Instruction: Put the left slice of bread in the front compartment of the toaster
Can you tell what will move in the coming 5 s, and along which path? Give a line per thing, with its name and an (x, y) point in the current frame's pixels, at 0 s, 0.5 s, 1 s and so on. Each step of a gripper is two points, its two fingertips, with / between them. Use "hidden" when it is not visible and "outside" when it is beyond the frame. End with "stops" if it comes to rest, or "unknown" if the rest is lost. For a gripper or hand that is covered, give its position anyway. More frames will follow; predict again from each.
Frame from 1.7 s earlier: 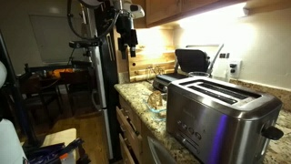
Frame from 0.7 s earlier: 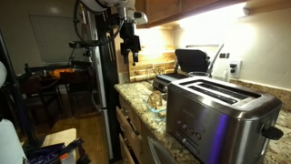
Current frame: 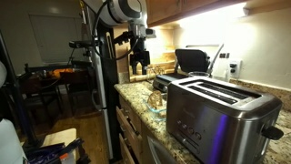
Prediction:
slice of bread: (155, 101) (155, 101) (155, 101) (155, 101) (155, 101) (155, 101) (156, 100) (157, 99) (160, 88) (161, 81) (161, 76)
gripper: (144, 74)/(135, 74) (150, 80)/(141, 79) (154, 86)/(145, 83) (159, 91)/(150, 88) (161, 94)/(152, 91) (159, 96)/(154, 94) (158, 95)/(157, 94) (161, 93)/(159, 92) (164, 85)/(163, 85) (165, 75)/(164, 75) (163, 68)/(162, 68)

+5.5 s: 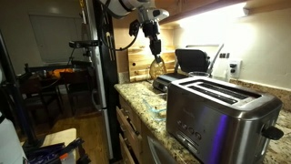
slice of bread: (157, 68) (162, 64) (167, 60) (172, 58) (175, 61) (181, 65) (187, 70) (195, 73) (196, 78) (197, 84) (201, 102)
gripper: (159, 62)/(159, 62) (160, 60)/(160, 60) (169, 53)/(169, 53) (173, 49)/(174, 49) (177, 51)/(178, 51) (180, 56)/(181, 56) (189, 61)/(191, 60) (196, 63)/(198, 62) (197, 67)/(199, 66) (198, 73)/(200, 71) (195, 75)/(202, 71)

